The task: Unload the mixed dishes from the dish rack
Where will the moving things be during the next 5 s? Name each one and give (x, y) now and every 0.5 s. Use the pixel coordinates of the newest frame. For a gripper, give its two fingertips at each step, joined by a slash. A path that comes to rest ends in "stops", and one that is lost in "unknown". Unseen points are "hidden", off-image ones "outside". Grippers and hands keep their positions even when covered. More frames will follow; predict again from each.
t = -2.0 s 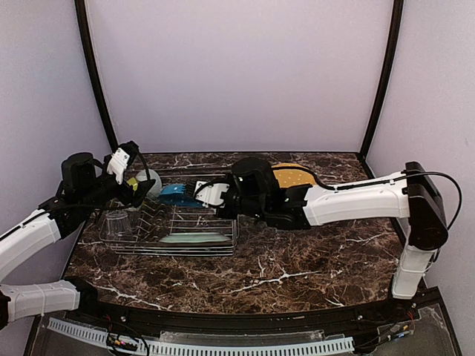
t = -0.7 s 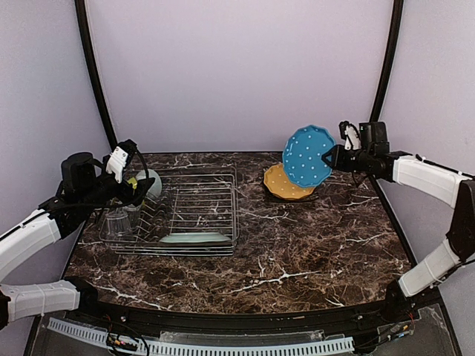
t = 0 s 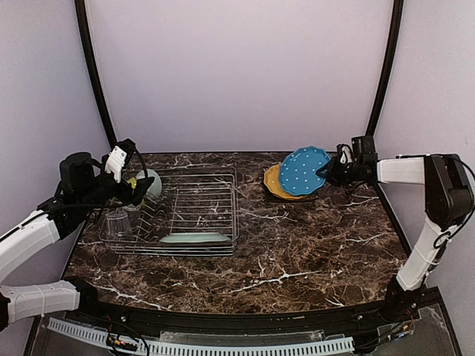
blue polka-dot plate: (305, 171) (302, 172) (300, 171) (296, 173) (293, 177) stops
robot's left gripper: (129, 160)/(153, 179) (130, 160)/(153, 179) (130, 161)/(154, 179) (130, 161)/(154, 179) (131, 160)/(155, 179) (131, 160)/(154, 178) (131, 160)/(154, 178) (131, 160)/(155, 179) (139, 162)/(158, 184) (149, 182)/(159, 214) (167, 209)/(171, 242)
robot's right gripper: (318, 172)/(321, 175) (314, 173)/(317, 176) (312, 168)/(317, 173) (312, 167)/(319, 173) (315, 169)/(322, 175) (315, 171)/(321, 175) (316, 176)/(318, 177) (313, 175)/(317, 178) (313, 154)/(327, 163) (325, 126)/(344, 131) (341, 127)/(362, 128)

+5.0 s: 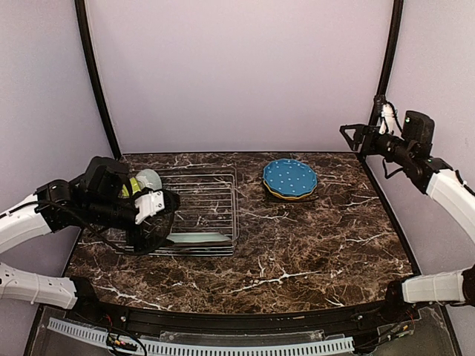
pale green flower plate: (195, 239) (196, 235) (198, 230) (199, 226) (193, 220) (197, 183) (211, 161) (228, 159) (234, 155) (242, 153) (268, 153)
robot's left gripper: (168, 210)/(173, 243) (184, 214)/(188, 243) (191, 208)/(194, 221) (194, 209)/(195, 212) (187, 199)/(188, 202) (182, 161)/(184, 164) (191, 143)/(193, 144) (203, 142)/(205, 142) (206, 139)/(208, 139) (203, 139)/(206, 139) (182, 129)/(205, 132)
robot's right gripper: (341, 129)/(362, 130) (328, 153)/(347, 152) (317, 163)/(336, 160) (317, 167)/(335, 163) (319, 172)/(337, 166) (316, 174)/(332, 169) (298, 170)/(308, 168) (278, 164)/(282, 165) (266, 167)/(267, 168) (265, 167)/(265, 167) (291, 166)/(291, 166)

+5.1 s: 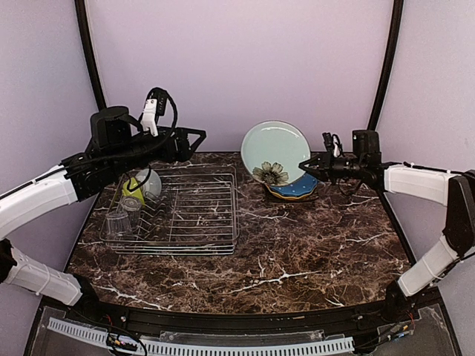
pale green flower plate: (275, 153) (295, 163) (294, 170) (293, 167) (293, 169) stops
robot's left gripper: (180, 131)/(204, 134) (169, 133)/(195, 135) (166, 135)/(192, 136) (164, 136)/(190, 137) (162, 135)/(188, 137) (162, 136)/(188, 138) (162, 136)/(188, 138) (158, 144)/(186, 148) (156, 148)/(184, 152) (154, 147)/(182, 151) (151, 146)/(179, 150)
robot's right gripper: (301, 165)/(301, 166) (316, 179)/(317, 180) (313, 179)/(314, 180) (312, 177)/(312, 178) (310, 170)/(313, 176) (309, 172)/(316, 178) (315, 164)/(326, 171) (314, 157)/(323, 162) (296, 153)/(304, 155) (291, 169)/(298, 170) (289, 180)/(295, 180)

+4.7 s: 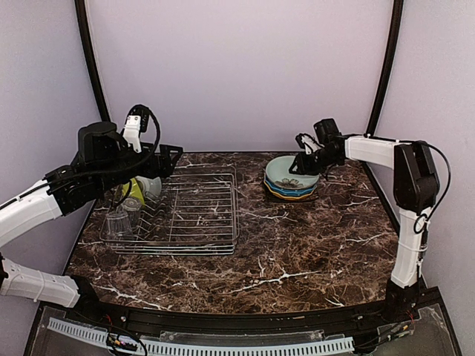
robot's left gripper: (153, 146)/(182, 150) (148, 147)/(177, 152) (143, 148)/(172, 153) (143, 151)/(172, 155) (142, 151)/(171, 155) (139, 156)/(168, 160) (110, 188)/(140, 187) (90, 210)/(122, 208) (99, 220)/(128, 216) (107, 226)/(133, 223) (110, 225)/(131, 224)
robot's right gripper: (290, 172)/(297, 172) (288, 182)/(294, 182) (287, 184)/(296, 185) (294, 178)/(302, 178) (296, 190)/(303, 190) (294, 187)/(305, 187) (304, 159)/(326, 158) (310, 160)/(330, 161) (312, 167)/(331, 167) (313, 165)/(332, 167) (311, 168)/(330, 170)

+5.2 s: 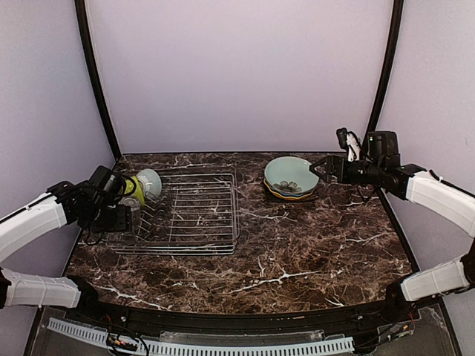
clear drinking glass: (120, 225) (132, 190) (169, 148) (200, 137) (224, 134) (223, 127) (230, 127) (273, 132) (303, 149) (333, 165) (338, 181)
robot's left gripper: (109, 224)/(131, 222) (116, 195)/(135, 190) (152, 148)/(165, 144) (187, 136)/(198, 134) (208, 132)/(218, 130) (212, 129)/(219, 124) (208, 132)/(216, 127) (183, 139)/(200, 135) (183, 152)/(204, 150) (183, 155)/(204, 153) (179, 155)/(200, 152)
robot's right gripper: (311, 168)/(329, 170) (303, 167)/(317, 169) (278, 158)/(281, 155) (244, 150)/(244, 147) (235, 143)/(234, 140) (236, 136)/(235, 134) (234, 135)/(234, 135) (284, 132)/(284, 132) (329, 146)/(329, 146) (335, 169)/(336, 168) (333, 180)/(334, 180)

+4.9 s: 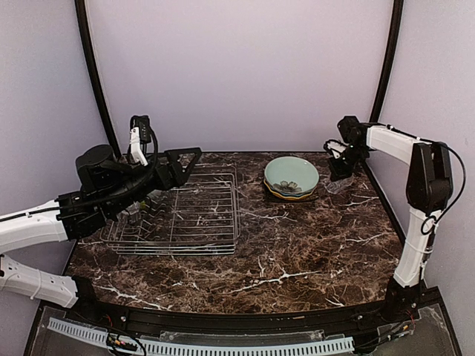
clear drinking glass: (338, 180) (336, 182) (329, 183) stops
clear drinking glass: (129, 213) (129, 213) (129, 213) (129, 213) (129, 213) (129, 213) (129, 213) (131, 209) (141, 187) (157, 150) (174, 116)
robot's left gripper: (179, 154)/(200, 151) (177, 156)/(199, 152) (164, 159)/(188, 154) (111, 181)/(139, 169) (104, 197)/(135, 194) (113, 200)/(143, 205) (117, 203)/(141, 209) (119, 204)/(139, 208) (120, 188)/(140, 190) (136, 142)/(151, 137) (160, 115)/(168, 105)
robot's right gripper: (333, 179)/(334, 179) (331, 183)/(332, 183) (322, 183)/(333, 180) (319, 168)/(341, 163) (320, 147)/(342, 144) (324, 136)/(343, 139) (326, 135)/(344, 139) (326, 134)/(343, 137) (321, 132)/(332, 137) (308, 127)/(309, 133) (270, 124)/(266, 122)

